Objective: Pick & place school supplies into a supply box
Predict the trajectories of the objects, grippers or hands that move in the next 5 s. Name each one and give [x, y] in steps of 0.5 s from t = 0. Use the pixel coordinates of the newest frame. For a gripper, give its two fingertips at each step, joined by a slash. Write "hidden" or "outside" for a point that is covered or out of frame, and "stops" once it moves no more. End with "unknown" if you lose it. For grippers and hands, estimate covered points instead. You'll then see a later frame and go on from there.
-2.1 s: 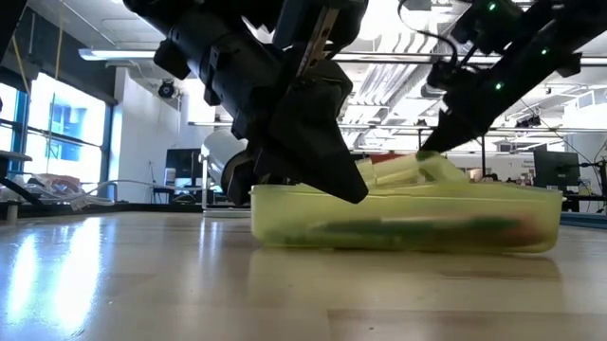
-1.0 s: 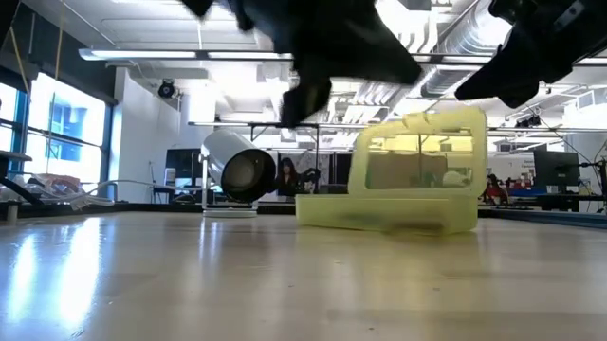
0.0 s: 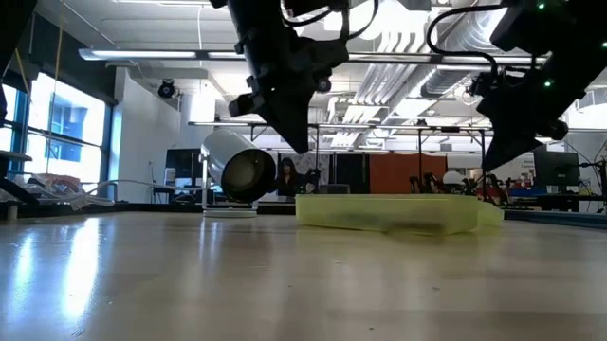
translucent yellow supply box: [396, 214] [396, 214] [395, 214] [395, 214] [394, 214] [391, 213] [380, 210] [371, 205] [368, 197] [378, 186] [393, 182]
robot's left gripper: [301, 152]/[304, 151] [308, 150]/[311, 149] [308, 150]/[311, 149] [309, 150]/[312, 148] [309, 150]/[312, 148] [307, 158]/[310, 156] [344, 215]/[347, 213] [330, 220]/[333, 219] [332, 220]/[336, 218] [343, 215]/[347, 213] [354, 210]/[358, 208]
robot's right gripper: [484, 169]/[484, 169] [475, 187]/[481, 186] [458, 214]/[464, 213] [448, 207]/[452, 205] [449, 209]/[454, 207] [450, 220]/[452, 219] [450, 215]/[450, 215] [443, 192]/[443, 192] [433, 158]/[433, 158] [413, 128]/[414, 127] [412, 106]/[413, 104]

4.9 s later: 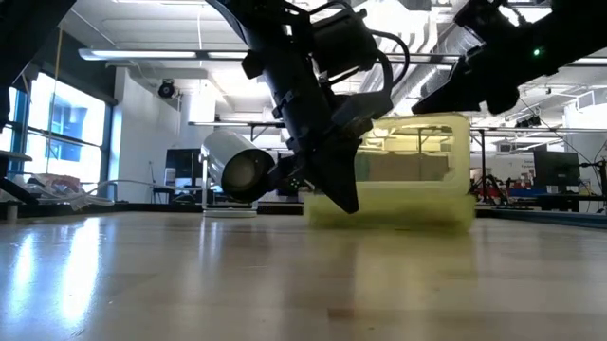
translucent yellow supply box: [392, 177] [398, 200] [402, 213] stops
robot's left gripper: [352, 211]/[355, 209] [354, 210]/[358, 209] [341, 144]/[344, 142] [317, 164]/[318, 163] [334, 171]/[334, 171] [333, 186]/[334, 186] [319, 194]/[321, 194] [330, 193]/[331, 192] stops
robot's right gripper: [411, 113]/[412, 110] [419, 88]/[421, 88] [450, 148]/[451, 147] [483, 195]/[483, 195] [484, 201]/[484, 201] [476, 219]/[476, 219] [470, 216]/[470, 216] [450, 202]/[450, 202] [446, 198]/[447, 198] [443, 199]/[452, 203] [441, 224]/[448, 224]

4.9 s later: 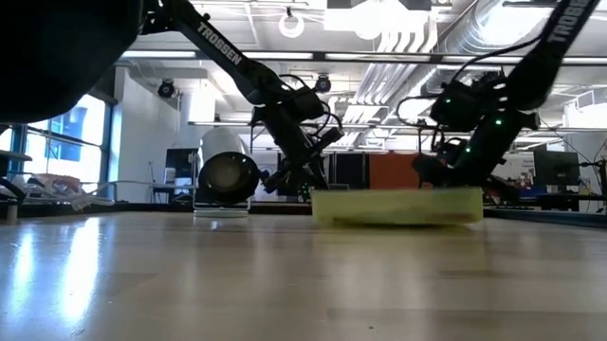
translucent yellow supply box: [397, 207] [419, 213] [441, 208] [437, 197] [438, 192] [437, 188] [427, 189] [430, 181] [439, 194] [449, 207] [451, 211]
robot's left gripper: [331, 193]/[332, 192] [332, 192]/[334, 191] [334, 148]/[336, 147] [334, 144]/[335, 143] [339, 159]/[340, 158] [351, 147]/[352, 145] [357, 139]/[357, 138] [369, 134]/[370, 132] [401, 137]/[402, 135] [419, 163]/[421, 162] [425, 180]/[428, 178]
robot's right gripper: [437, 220]/[446, 221] [429, 212]/[431, 212] [438, 199]/[438, 199] [436, 161]/[436, 161] [436, 145]/[436, 145] [435, 145]/[436, 145] [426, 155]/[435, 150] [429, 105]/[437, 104] [450, 52]/[453, 59] [461, 128]/[461, 134] [482, 196]/[481, 197]

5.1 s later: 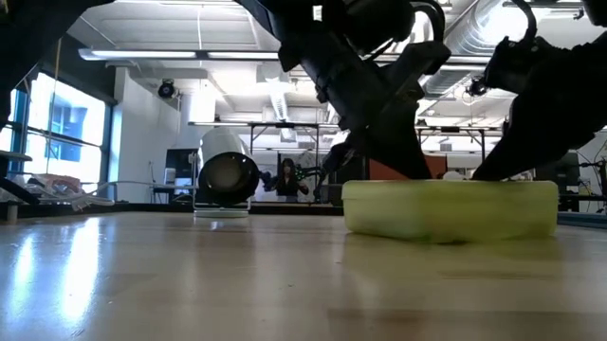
translucent yellow supply box: [451, 210] [461, 209] [462, 208] [462, 207] [463, 207] [460, 207] [448, 207] stops
robot's left gripper: [426, 179]/[428, 177] [450, 132]/[452, 130] [441, 141]/[443, 139] [437, 146]/[439, 144] [411, 143]/[413, 141] [402, 132]/[404, 131] [400, 135]/[402, 133] [338, 29]/[339, 27] outside outside [142, 43]/[140, 41]
robot's right gripper: [482, 188]/[481, 190] [500, 180]/[500, 183] [504, 183]/[505, 186] [498, 145]/[495, 154] [562, 156]/[545, 162] [545, 218]/[543, 217] [504, 217]/[504, 217] [520, 64]/[520, 64] [522, 50]/[522, 50] [533, 86]/[533, 86] [522, 77]/[522, 77]

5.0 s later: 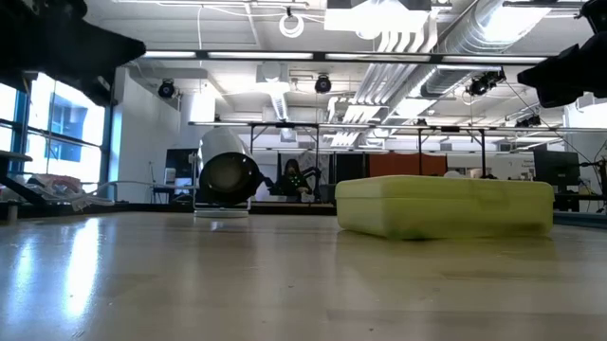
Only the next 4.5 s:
robot's left gripper: [142, 43]/[140, 41] [129, 119]/[128, 118] [128, 104]/[127, 102] [121, 103]/[119, 101] [8, 76]/[1, 73] [3, 86]/outside stops

